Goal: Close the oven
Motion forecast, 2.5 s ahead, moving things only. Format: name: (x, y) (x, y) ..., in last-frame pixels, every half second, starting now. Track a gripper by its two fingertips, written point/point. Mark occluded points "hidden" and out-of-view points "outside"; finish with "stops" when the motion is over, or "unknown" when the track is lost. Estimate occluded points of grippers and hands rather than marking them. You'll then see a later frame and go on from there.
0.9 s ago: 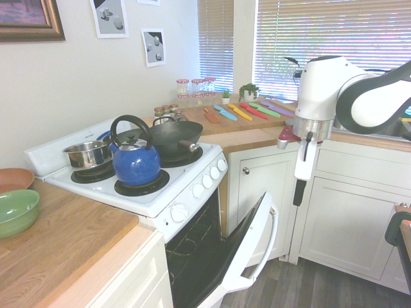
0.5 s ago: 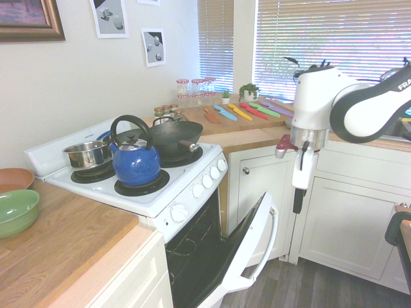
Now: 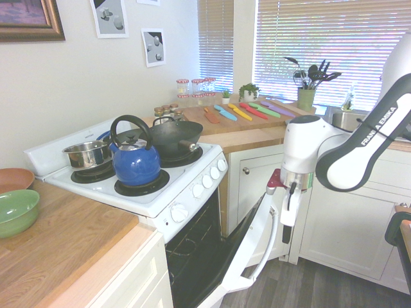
white oven door: (231, 258) (231, 258) (231, 258) (231, 258) (215, 261) (205, 262)
robot gripper: (285, 243)/(287, 241) (270, 258)/(273, 255) (260, 260)/(263, 257) (254, 262)/(256, 259) (226, 257)/(229, 254) (210, 253)/(213, 250)

